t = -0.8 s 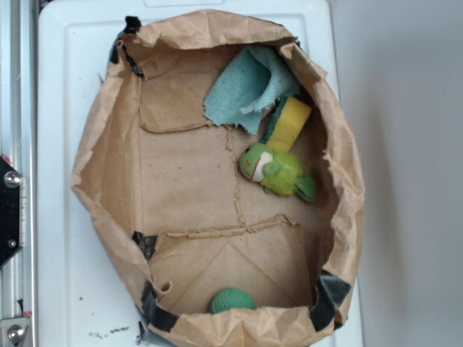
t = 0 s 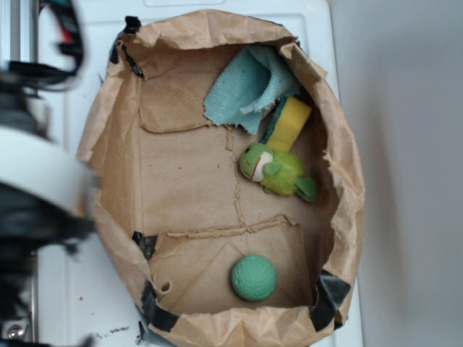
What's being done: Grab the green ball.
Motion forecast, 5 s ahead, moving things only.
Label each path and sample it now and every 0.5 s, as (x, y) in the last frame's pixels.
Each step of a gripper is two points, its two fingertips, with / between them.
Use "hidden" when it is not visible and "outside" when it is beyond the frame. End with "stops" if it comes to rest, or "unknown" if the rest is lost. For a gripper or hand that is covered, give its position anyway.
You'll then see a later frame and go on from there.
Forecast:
green dimpled ball: (254, 278) (254, 278) (254, 278) (254, 278) hidden hidden hidden hidden (256, 238) (220, 187) (190, 146)
robot's right gripper: (72, 160)/(54, 278) (230, 129)/(186, 216) (281, 157)/(227, 220) (299, 224)/(241, 274) (302, 267)/(249, 309) (305, 284)/(255, 324) (290, 297)/(259, 322) (290, 284)/(263, 308) (290, 225)/(263, 255) (268, 164)/(247, 203) (215, 104)/(200, 153)

